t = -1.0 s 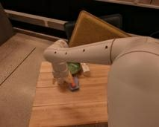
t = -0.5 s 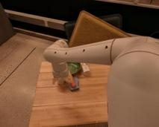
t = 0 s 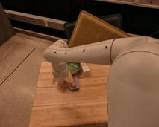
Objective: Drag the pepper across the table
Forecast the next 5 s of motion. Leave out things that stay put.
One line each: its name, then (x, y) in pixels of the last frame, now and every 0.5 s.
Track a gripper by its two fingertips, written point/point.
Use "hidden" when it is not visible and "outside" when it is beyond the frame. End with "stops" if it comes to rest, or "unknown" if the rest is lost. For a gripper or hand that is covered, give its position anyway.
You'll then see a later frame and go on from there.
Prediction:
red pepper: (72, 81) (72, 81) (72, 81) (72, 81) (72, 81) (72, 81) (72, 81) (72, 81) (72, 81) (75, 81) (76, 83)
robot's right gripper: (56, 84)/(71, 82) (56, 84)/(71, 82) (56, 84)/(71, 82) (59, 80)/(74, 79) (68, 78)/(83, 78) (68, 78)/(83, 78) (70, 86)/(84, 84) (71, 86)/(83, 82) (69, 84)/(81, 80) (73, 81)/(77, 80) (75, 82)/(76, 82)

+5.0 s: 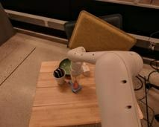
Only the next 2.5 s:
red pepper: (76, 83) (79, 81) (88, 82) (103, 84) stops
robot's right gripper: (75, 82)/(76, 82) (78, 81)/(79, 81) (88, 80)/(89, 80) (103, 82)/(104, 82) (98, 82)/(107, 82) (94, 81)/(111, 82)

